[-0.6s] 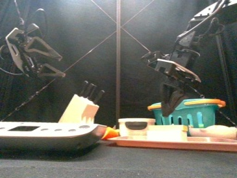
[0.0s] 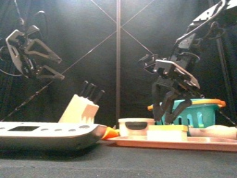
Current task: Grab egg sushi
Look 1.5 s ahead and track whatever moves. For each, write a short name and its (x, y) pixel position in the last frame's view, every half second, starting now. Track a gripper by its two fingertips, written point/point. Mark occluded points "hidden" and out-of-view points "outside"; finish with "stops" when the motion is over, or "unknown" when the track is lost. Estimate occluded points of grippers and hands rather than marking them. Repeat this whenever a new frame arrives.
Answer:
egg sushi with yellow top: (167, 133) (168, 133) (170, 133) (172, 133)
robot's right gripper: (154, 114)/(167, 119) (155, 124)/(168, 128) (155, 133)/(168, 134) (159, 134)/(170, 134)

